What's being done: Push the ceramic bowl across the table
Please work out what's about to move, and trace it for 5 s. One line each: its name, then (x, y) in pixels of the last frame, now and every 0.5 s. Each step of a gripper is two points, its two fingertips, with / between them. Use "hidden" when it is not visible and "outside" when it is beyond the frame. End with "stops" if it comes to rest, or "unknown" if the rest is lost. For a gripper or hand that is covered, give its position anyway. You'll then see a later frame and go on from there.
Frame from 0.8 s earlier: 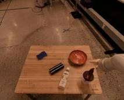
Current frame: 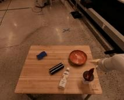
red ceramic bowl: (78, 58) (78, 58) (78, 58) (78, 58) (78, 58) (78, 58) (78, 58) (78, 58) (78, 58) (77, 57) (72, 57)
robot's right gripper: (97, 72)/(89, 61) (97, 72)/(89, 61) (97, 72)/(89, 61) (97, 69)/(89, 58) (94, 63)/(85, 54) (86, 60)/(77, 53) (82, 59)/(73, 53) (82, 58)/(73, 53) (80, 60)/(71, 56) (77, 61)/(68, 57) (73, 62)/(64, 59)

